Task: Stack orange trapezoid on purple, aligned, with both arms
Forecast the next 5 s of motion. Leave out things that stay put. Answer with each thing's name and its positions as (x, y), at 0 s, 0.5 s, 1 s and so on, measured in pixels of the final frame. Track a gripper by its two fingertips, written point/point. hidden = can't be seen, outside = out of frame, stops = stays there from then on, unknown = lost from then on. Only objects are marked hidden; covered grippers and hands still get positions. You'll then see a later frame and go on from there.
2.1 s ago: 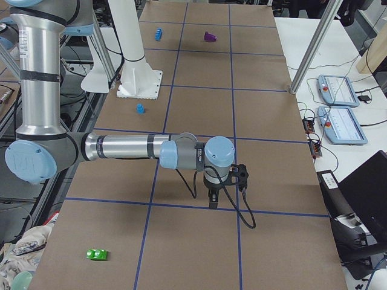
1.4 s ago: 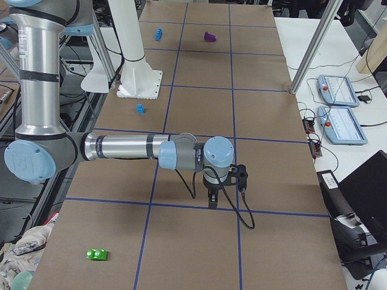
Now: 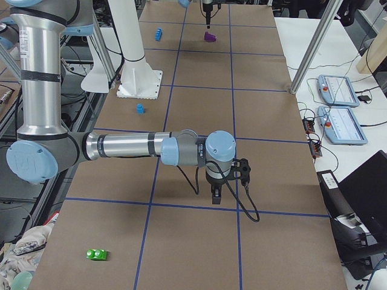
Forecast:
purple trapezoid block: (210, 37) (210, 37) (210, 37) (209, 36) (215, 43) (223, 50) (223, 62) (222, 73) (221, 85) stops
robot's left gripper: (208, 25)/(207, 31) (206, 32)/(206, 38) (206, 35)/(206, 40) (206, 37)/(205, 39) (210, 34)/(210, 36) (219, 47)/(218, 50) (222, 69)/(221, 72) (220, 81)/(219, 84) (218, 83)/(217, 86) (218, 83)/(216, 87) (229, 70)/(225, 77)
robot's right gripper: (215, 178)/(215, 199) (215, 177)/(215, 199) (215, 176)/(216, 198) (216, 175)/(217, 197) (217, 174)/(218, 196) (217, 173)/(218, 194) (218, 172)/(218, 193) (218, 171)/(219, 192) (219, 169)/(219, 191) (219, 169)/(219, 190) (222, 159)/(223, 179)

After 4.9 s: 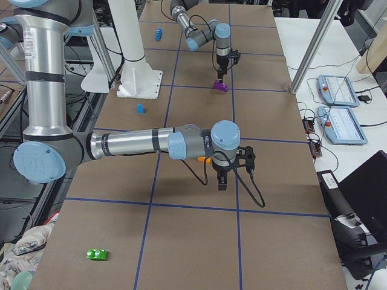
orange trapezoid block: (204, 158) (204, 158) (204, 158) (205, 158) (206, 156) (208, 148) (211, 140) (213, 118) (215, 89) (217, 74) (218, 76)
robot's left gripper: (225, 75)/(221, 82) (233, 55)/(231, 63) (231, 38)/(228, 46) (230, 35)/(227, 43) (230, 36)/(226, 44) (229, 36)/(226, 44) (228, 36)/(225, 44) (231, 27)/(227, 34) (234, 15)/(229, 22) (234, 11)/(229, 18) (233, 10)/(228, 18)
robot's right gripper: (221, 164)/(222, 185) (219, 151)/(217, 169) (212, 145)/(208, 161) (204, 146)/(201, 160) (203, 151)/(200, 164) (203, 154)/(201, 162) (206, 144)/(205, 149) (217, 112)/(216, 117) (215, 80)/(214, 84) (216, 73)/(215, 76) (218, 75)/(216, 78)

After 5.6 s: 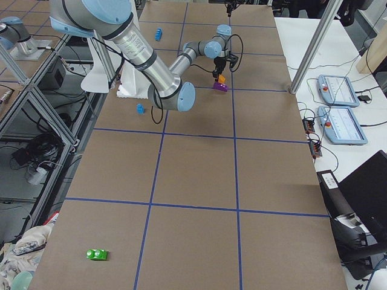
robot's left gripper: (233, 11)/(228, 18) (233, 11)/(228, 18) (233, 11)/(228, 18) (233, 11)/(228, 18) (233, 11)/(228, 18) (233, 11)/(228, 18) (232, 9)/(228, 15) outside/(225, 2) outside outside outside
robot's right gripper: (218, 79)/(216, 81) (218, 79)/(216, 82) (218, 80)/(216, 83) (218, 82)/(216, 85) (219, 83)/(216, 86) (222, 75)/(217, 83) (226, 66)/(222, 75) (232, 94)/(231, 106) (231, 140)/(235, 156) (219, 169)/(221, 189) (217, 180)/(218, 201)

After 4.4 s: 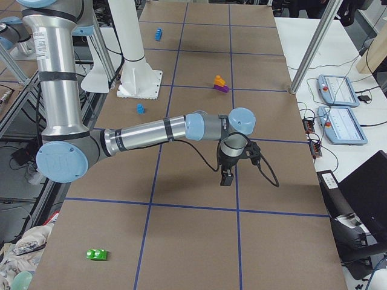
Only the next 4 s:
robot's right gripper: (220, 166)/(223, 185) (217, 179)/(218, 200) (213, 185)/(214, 207) (209, 189)/(211, 212) (210, 191)/(211, 214) (210, 195)/(212, 218) (211, 194)/(214, 217) (211, 191)/(213, 214) (212, 191)/(214, 213)

